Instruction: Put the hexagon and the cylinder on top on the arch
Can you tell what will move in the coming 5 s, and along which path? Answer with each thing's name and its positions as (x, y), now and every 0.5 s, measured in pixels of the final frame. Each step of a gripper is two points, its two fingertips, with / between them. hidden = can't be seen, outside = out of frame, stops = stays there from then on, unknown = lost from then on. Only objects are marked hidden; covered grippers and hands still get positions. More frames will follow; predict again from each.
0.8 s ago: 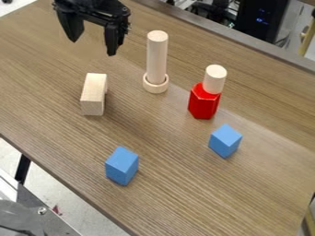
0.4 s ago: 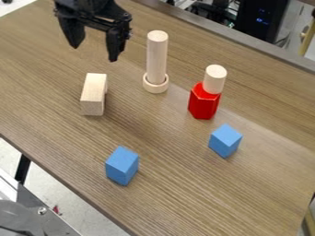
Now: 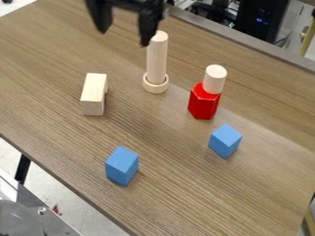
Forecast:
red hexagonal block: (204, 101) (204, 101) (204, 101) (204, 101) (204, 101) (204, 102) (205, 103) (206, 104) (192, 82) (174, 55) (130, 24)
short wooden cylinder: (215, 79) (215, 79) (215, 79) (215, 79) (215, 79) (215, 79) (215, 80) (215, 80) (196, 56) (173, 26) (125, 0)
black robot gripper: (103, 34)/(144, 46) (143, 33)/(184, 45) (176, 38)/(218, 48) (189, 54)/(231, 62) (196, 70)/(236, 77) (196, 80)/(235, 86) (194, 87)/(231, 93) (192, 95)/(227, 99) (175, 74)/(212, 75) (154, 46)/(194, 44) (106, 13)/(148, 11)

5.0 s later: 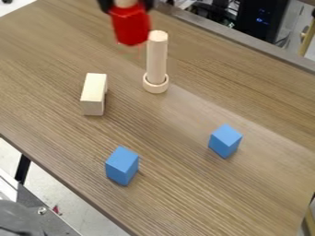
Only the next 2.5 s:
red hexagonal block: (130, 24) (105, 36) (105, 55) (107, 61) (105, 68) (98, 74)
short wooden cylinder: (125, 0) (100, 7) (103, 28) (105, 35) (104, 41) (98, 47)
black robot gripper: (106, 13)/(148, 11) (85, 25)/(121, 27) (87, 44)/(121, 49) (90, 51)/(122, 56) (88, 57)/(120, 63) (82, 62)/(114, 69)

